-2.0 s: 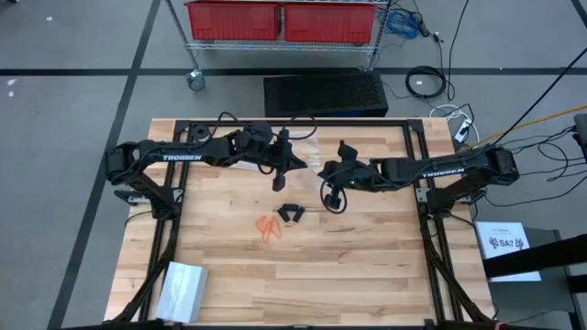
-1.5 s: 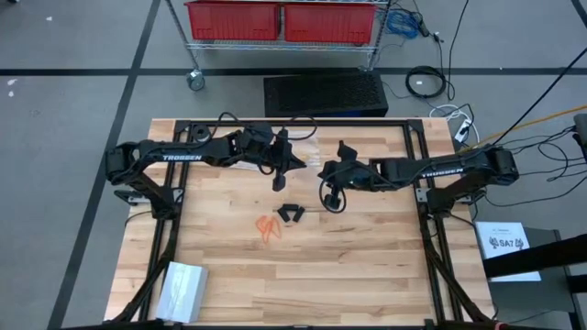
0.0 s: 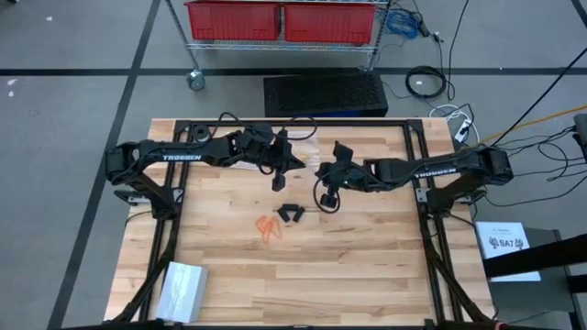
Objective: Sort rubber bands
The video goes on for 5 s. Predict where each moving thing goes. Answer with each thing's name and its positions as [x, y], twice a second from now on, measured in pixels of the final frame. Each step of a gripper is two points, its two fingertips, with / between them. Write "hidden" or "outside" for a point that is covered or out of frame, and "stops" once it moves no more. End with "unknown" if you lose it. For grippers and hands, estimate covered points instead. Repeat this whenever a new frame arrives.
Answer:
robot's left gripper: [304, 165]/[304, 165] [304, 166]/[304, 166] [302, 166]/[302, 166] [302, 169]/[302, 169] [302, 170]/[302, 170] [302, 170]/[302, 170] [302, 173]/[302, 173] [306, 172]/[306, 172] [309, 177]/[309, 177] [310, 175]/[310, 175] [302, 168]/[302, 168]
robot's right gripper: [316, 173]/[316, 173] [314, 170]/[314, 170] [313, 179]/[313, 179] [310, 180]/[310, 180] [316, 176]/[316, 176] [308, 173]/[308, 173] [308, 181]/[308, 181] [297, 181]/[299, 176] [301, 178]/[301, 178] [299, 180]/[299, 179] [302, 183]/[305, 172]

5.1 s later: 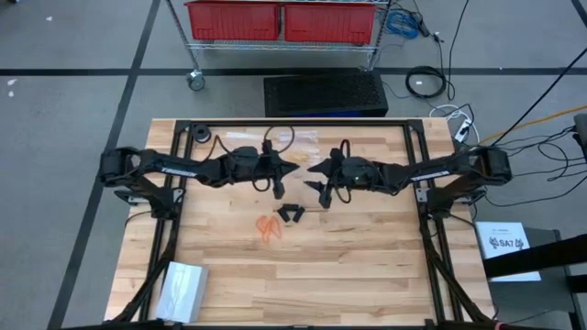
clear plastic zip bag: [302, 176] [295, 170] [288, 165] [288, 167] [289, 168] [289, 169] stops
black rubber band: [299, 214] [299, 215] [299, 215] [299, 197] [300, 179] [300, 171] [299, 166] [299, 163] [299, 165] [297, 169] [292, 179]
robot's left gripper: [299, 166]/[299, 166] [283, 154]/[283, 154] [281, 153]/[281, 153] [281, 153]/[281, 153] [280, 155]/[280, 155] [283, 159]/[283, 159] stops
robot's right gripper: [304, 181]/[307, 171] [315, 200]/[316, 189] [305, 214]/[309, 206] [299, 212]/[302, 208] [298, 185]/[299, 185] [304, 154]/[304, 154] [301, 156]/[301, 156] [297, 158]/[297, 158] [296, 164]/[296, 164] [291, 170]/[291, 170] [294, 172]/[296, 164]

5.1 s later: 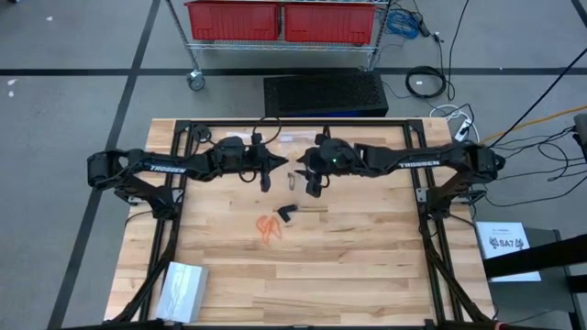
clear plastic zip bag: [293, 172] [291, 159] [291, 159] [291, 160] [292, 161] [290, 161] [286, 159] stops
black rubber band: [292, 182] [293, 161] [291, 161] [290, 163] [290, 168] [288, 166] [285, 163] stops
black rubber band: [290, 208] [290, 208] [290, 208] [290, 208] [290, 208] [290, 208] [290, 208] [290, 208] [291, 207] [293, 198] [295, 176]
robot's left gripper: [288, 160]/[288, 160] [282, 151]/[282, 151] [280, 151]/[280, 151] [280, 152]/[280, 152] [280, 152]/[280, 152] [281, 154]/[281, 154] [276, 150]/[276, 150] stops
robot's right gripper: [295, 171]/[297, 162] [315, 186]/[317, 178] [321, 172]/[325, 165] [317, 166]/[320, 159] [315, 158]/[315, 158] [308, 159]/[308, 158] [317, 171]/[320, 163] [302, 209]/[304, 199] [291, 213]/[292, 203] [292, 197]/[292, 196] [296, 152]/[296, 152]

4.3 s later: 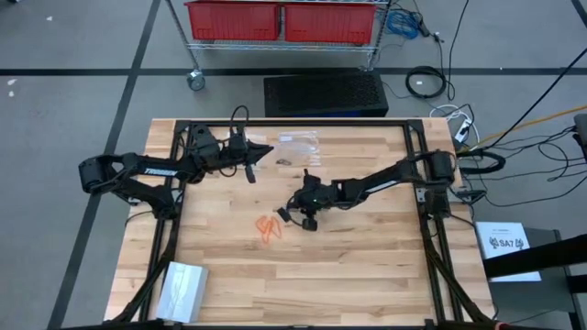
black rubber band: [283, 162] [283, 164] [283, 166] [283, 171] [270, 176] hidden [281, 171] [282, 169] stops
black rubber band: [293, 206] [294, 185] [296, 163] [296, 148] [292, 159] hidden [284, 171] [286, 168] stops
black rubber band: [283, 214] [283, 214] [283, 214] [283, 214] [283, 214] [283, 214] [283, 214] [283, 214] [283, 214] [285, 201] [287, 179]
robot's right gripper: [293, 207]/[293, 206] [297, 162]/[297, 162] [296, 149]/[296, 149] [297, 150]/[297, 150] [290, 162]/[290, 162] [287, 164]/[289, 158] [299, 167]/[301, 156] [294, 207]/[295, 198] [278, 212]/[283, 202] [283, 209]/[284, 208] [296, 162]/[296, 162]

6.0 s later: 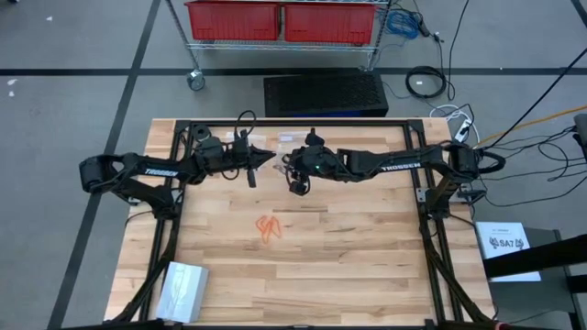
clear plastic zip bag: [285, 162] [287, 167] [289, 171] [300, 185] [314, 203] [314, 210] [317, 208] [320, 207] [319, 201] [317, 194] [316, 190]
black rubber band: [282, 169] [283, 172] [285, 176] hidden hidden [306, 202] [307, 206] [309, 211] [310, 206] [310, 199] [311, 196]
black rubber band: [284, 168] [286, 171] [287, 175] hidden hidden [308, 199] [310, 202] [311, 205] [312, 201] [312, 196] [313, 194]
black rubber band: [285, 159] [286, 166] [288, 172] hidden hidden [309, 201] [309, 205] [309, 208] [310, 204] [312, 198] [312, 195]
robot's left gripper: [276, 154]/[276, 154] [276, 154]/[276, 154] [278, 160]/[278, 160] [294, 179]/[294, 179] [314, 195]/[315, 204] [313, 190]/[312, 202] [306, 189]/[304, 201] [304, 179]/[305, 189] [306, 173]/[306, 182] [310, 172]/[310, 181] [312, 179]/[312, 184]
robot's right gripper: [284, 165]/[288, 157] [287, 168]/[292, 155] [327, 179]/[327, 179] [340, 207]/[340, 207] [339, 218]/[341, 215] [333, 221]/[343, 215] [324, 207]/[333, 203] [332, 194]/[332, 194] [336, 182]/[336, 182] [332, 185]/[332, 185] [328, 188]/[328, 188]

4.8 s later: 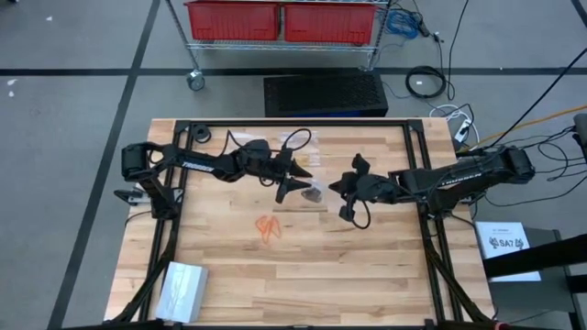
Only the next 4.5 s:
robot's right gripper: [329, 187]/[329, 187] [328, 188]/[328, 187] [315, 190]/[317, 182] [313, 184]/[314, 180] [313, 184]/[313, 183] [323, 186]/[323, 186] [338, 193]/[338, 193] [345, 193]/[345, 193] [337, 185]/[339, 179] [336, 189]/[336, 185]

